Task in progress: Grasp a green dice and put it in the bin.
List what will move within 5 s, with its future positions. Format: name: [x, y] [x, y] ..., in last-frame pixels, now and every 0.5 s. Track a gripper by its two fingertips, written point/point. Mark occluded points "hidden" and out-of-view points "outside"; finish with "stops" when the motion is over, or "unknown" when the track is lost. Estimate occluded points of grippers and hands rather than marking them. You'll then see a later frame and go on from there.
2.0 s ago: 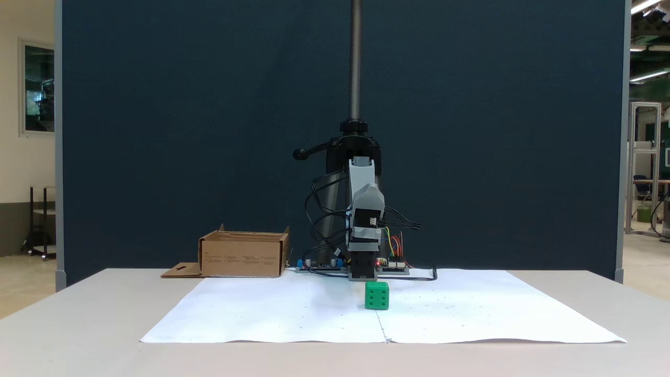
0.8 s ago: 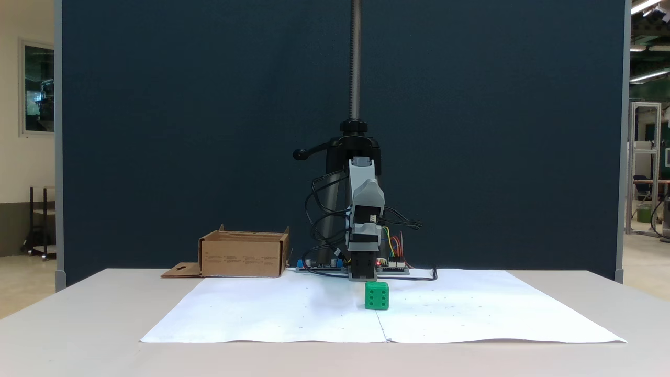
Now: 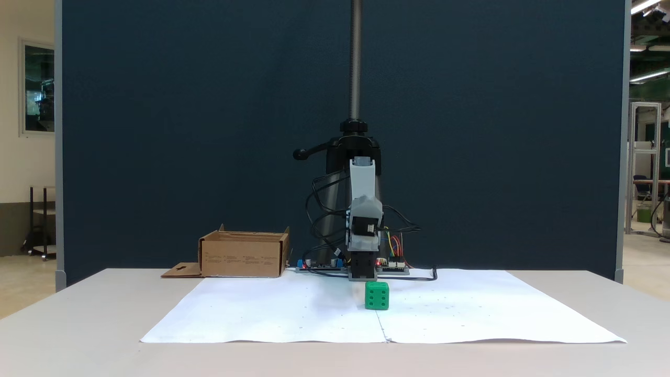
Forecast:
gripper: [370, 194]/[370, 227] [364, 219]/[365, 249] [361, 203]/[364, 227] [375, 231]/[376, 237] [378, 245]/[379, 247] [373, 250]/[378, 250] [374, 263]/[379, 260] [379, 266]/[384, 264] [379, 270]/[384, 267] [380, 280]/[385, 275] [378, 293]/[383, 284]

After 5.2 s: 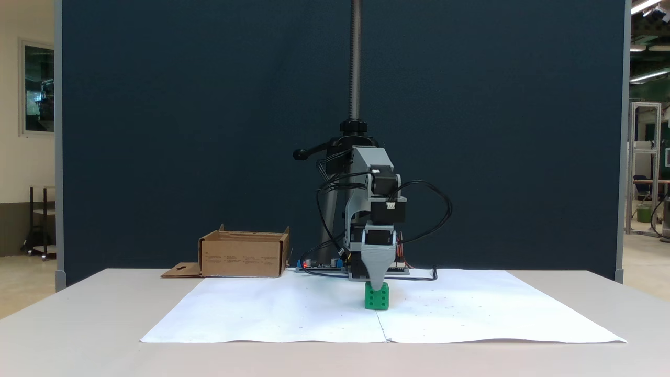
green dice: [377, 295] [377, 295] [377, 295] [377, 295] [377, 295] [377, 295] [376, 295] [367, 286] [353, 272] [322, 247] [286, 217]
gripper: [381, 296]/[384, 287] [386, 298]/[385, 289] [386, 307]/[386, 297] [381, 311]/[381, 301] [379, 313]/[379, 302] [380, 312]/[380, 304] [380, 311]/[380, 305] [373, 309]/[374, 303] [350, 284]/[355, 285] [311, 251]/[321, 258] [268, 209]/[280, 220]

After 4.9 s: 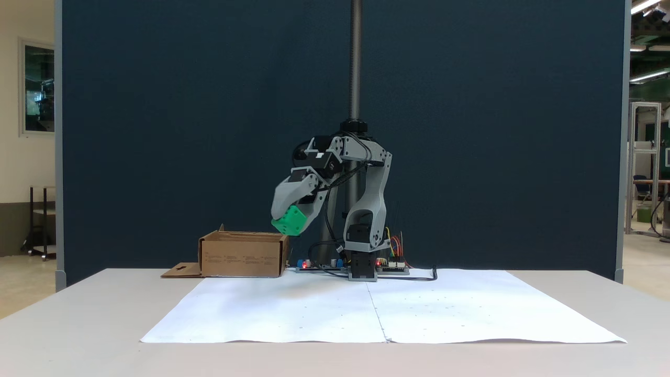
green dice: [290, 220] [269, 207] [261, 205] [251, 204] [247, 220] [243, 228] hidden hidden hidden hidden hidden
gripper: [272, 215]/[284, 226] [250, 200]/[262, 212] [242, 199]/[254, 209] [235, 196]/[246, 206] [232, 216]/[243, 224] [224, 222]/[240, 232] [205, 195]/[222, 210] [226, 163]/[248, 189] [314, 173]/[328, 201] [355, 238]/[362, 259] [360, 274]/[365, 293]

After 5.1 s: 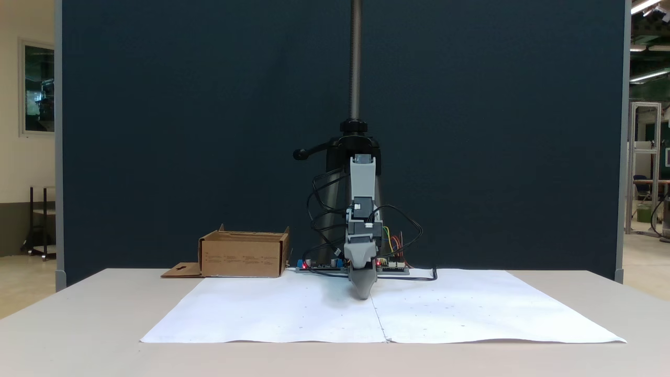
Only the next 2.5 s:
gripper: [360, 267]/[366, 289] [360, 223]/[366, 255] [366, 190]/[372, 223] [367, 181]/[373, 213] stops

